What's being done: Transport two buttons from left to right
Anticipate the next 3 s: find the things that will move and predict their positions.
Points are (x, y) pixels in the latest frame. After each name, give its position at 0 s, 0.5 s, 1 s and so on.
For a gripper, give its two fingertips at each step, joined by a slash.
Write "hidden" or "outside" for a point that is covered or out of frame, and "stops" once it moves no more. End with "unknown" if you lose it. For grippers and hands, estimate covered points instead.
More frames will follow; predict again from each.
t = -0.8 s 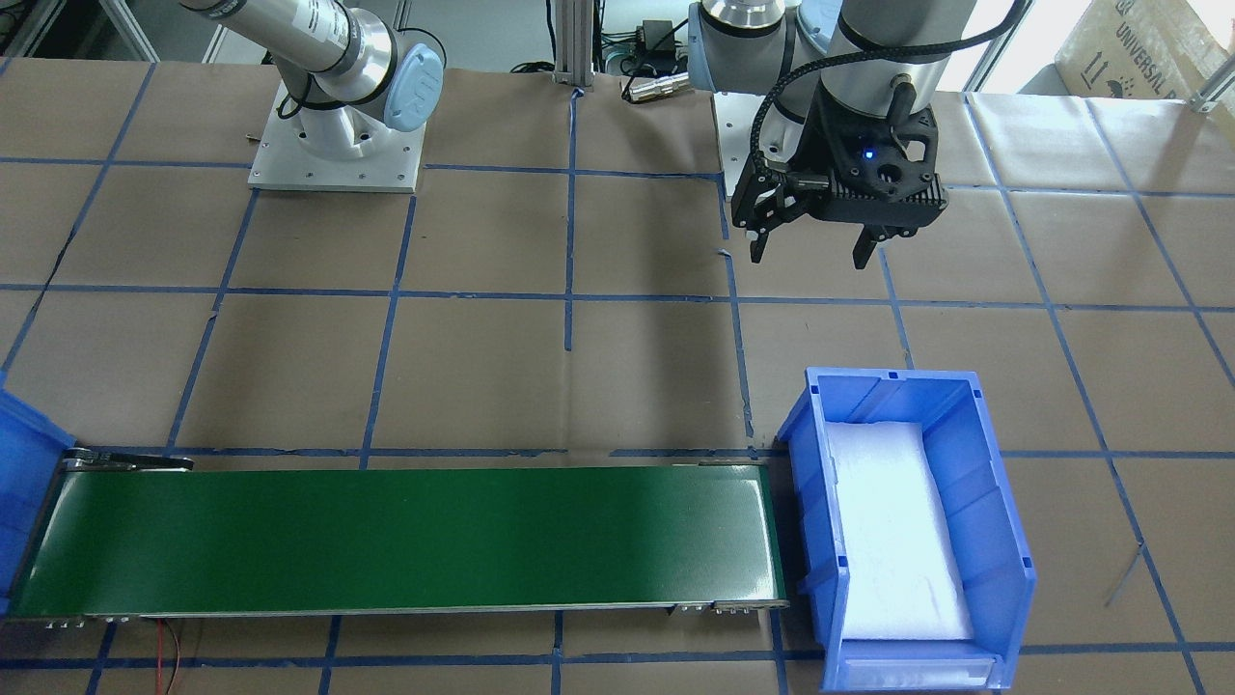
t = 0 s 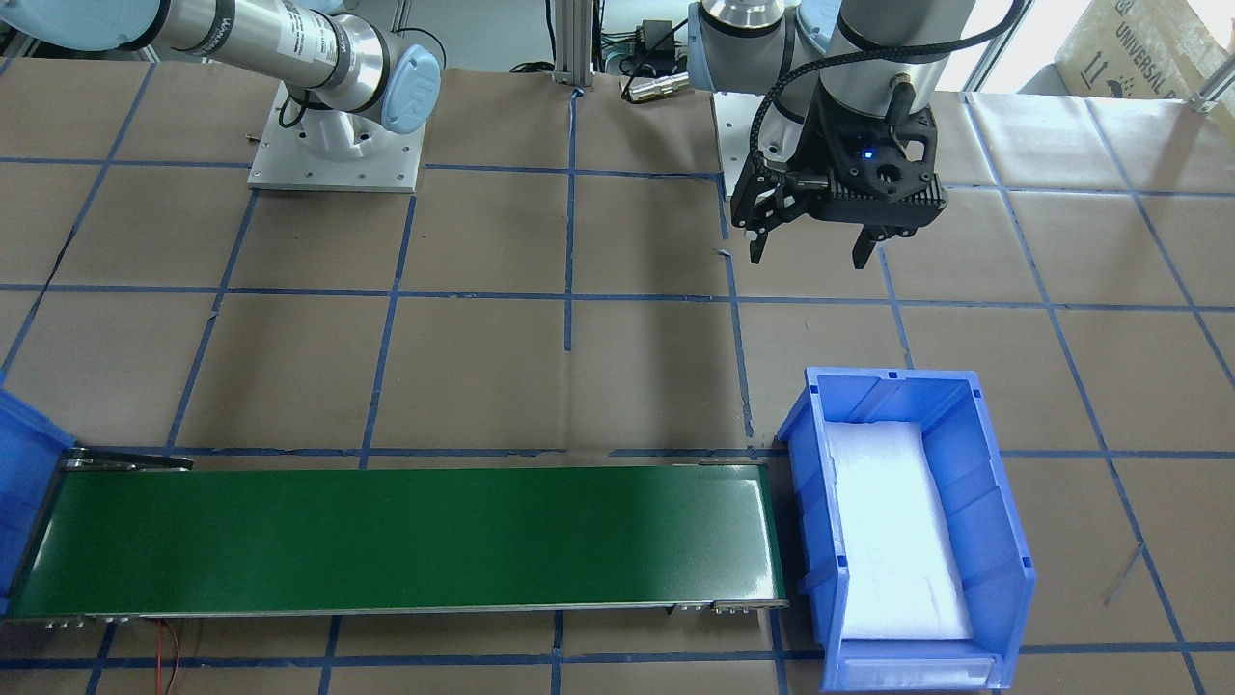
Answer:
robot's right gripper: outside outside outside (129, 382)/(54, 442) (331, 296)/(254, 315) (349, 276)/(270, 278) (347, 276)/(266, 282)

